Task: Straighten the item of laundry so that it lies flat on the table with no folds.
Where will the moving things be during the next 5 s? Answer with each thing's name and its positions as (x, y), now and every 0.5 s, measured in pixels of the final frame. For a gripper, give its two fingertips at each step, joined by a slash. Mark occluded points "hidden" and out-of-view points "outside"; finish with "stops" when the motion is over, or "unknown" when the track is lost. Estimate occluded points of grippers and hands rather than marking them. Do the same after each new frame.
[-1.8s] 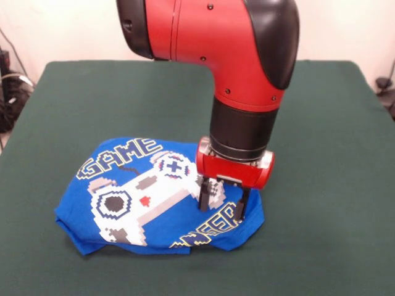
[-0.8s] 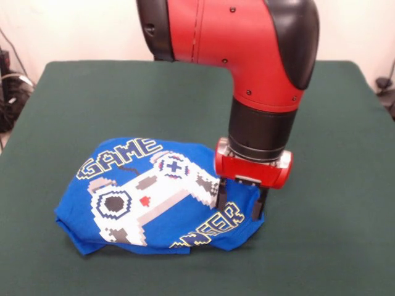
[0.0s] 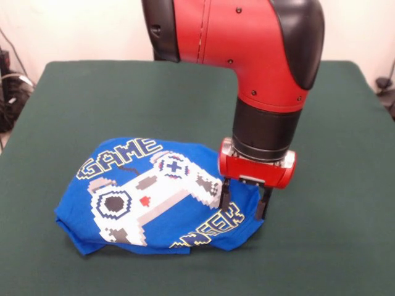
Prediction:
gripper: (256, 217)/(229, 210) (256, 217)/(230, 210) (243, 214)/(243, 214) (243, 214)/(243, 214) (255, 219)/(229, 212) (251, 229)/(225, 222) (251, 234)/(224, 227) (251, 235)/(225, 228) (241, 234)/(240, 234) stops

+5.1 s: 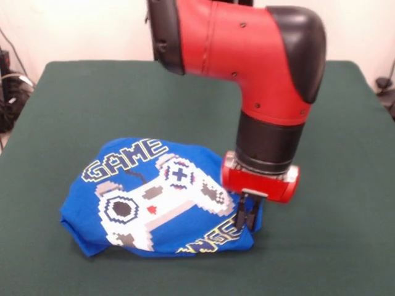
blue printed T-shirt: (160, 200) (196, 197) (224, 194) (232, 193) (249, 193) (270, 192) (273, 192) (277, 191) (280, 194) stops
gripper: (245, 229)/(245, 229) (305, 206)/(305, 206) (344, 179)/(344, 179) (349, 167)/(349, 167) (371, 163)/(371, 163) (391, 155)/(391, 155) outside outside outside/(388, 143) outside/(375, 143) (277, 161)/(259, 144)

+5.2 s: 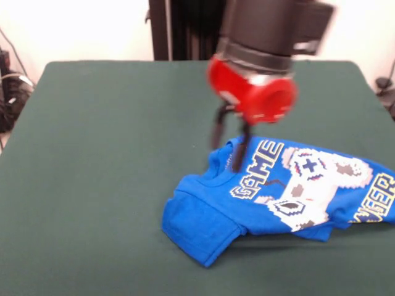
gripper: (227, 166)/(212, 149) (152, 189)/(137, 170) (177, 208)/(157, 189) (207, 217)/(183, 199) (203, 229)/(180, 211) (191, 254)/(170, 235) (192, 259)/(172, 241) (198, 259)/(179, 242) (198, 250)/(178, 233) (211, 257)/(191, 240) (220, 265)/(201, 248)

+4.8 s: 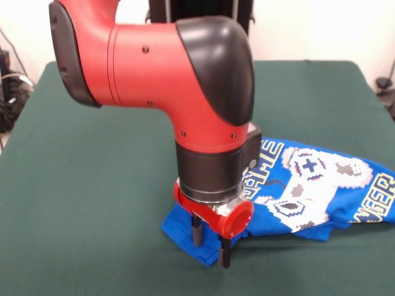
blue printed T-shirt: (281, 197) (281, 197) (281, 197) (281, 197) (277, 199) (267, 220) (251, 250) (249, 259) stops
gripper: (220, 263)/(201, 246) (220, 265)/(202, 248) (209, 257)/(209, 257) (210, 258)/(210, 258) (195, 253)/(195, 253) (176, 249)/(176, 249) (138, 284)/(138, 284) outside outside (171, 281)/(128, 278) (189, 239)/(145, 237)

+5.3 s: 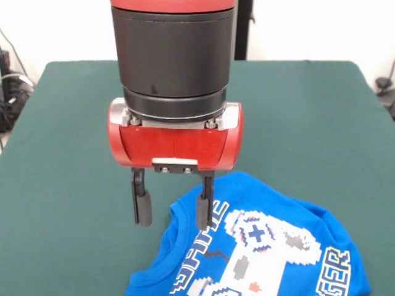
gripper: (197, 226)/(153, 223) (205, 225)/(164, 220) (221, 226)/(184, 221) (248, 222)/(214, 215) (261, 222)/(230, 213) (251, 219)/(222, 210) (239, 209)/(213, 200) (241, 195)/(215, 187) (238, 200)/(213, 192) (216, 221)/(193, 212) (212, 221)/(195, 214)

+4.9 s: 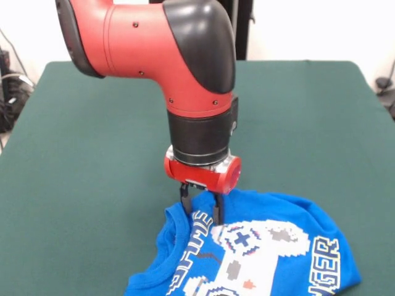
blue printed T-shirt: (243, 263) (239, 261) (239, 260) (234, 254) (195, 230) (131, 195) (101, 183) (103, 190) (101, 197) stops
gripper: (215, 222)/(193, 213) (202, 219)/(202, 219) (203, 219)/(203, 219) (205, 202)/(205, 202) (159, 155)/(159, 155) (72, 103)/(72, 103) (83, 90)/(83, 90) (121, 102)/(104, 95) (142, 99)/(121, 93) (168, 80)/(140, 73) (181, 68)/(144, 61)

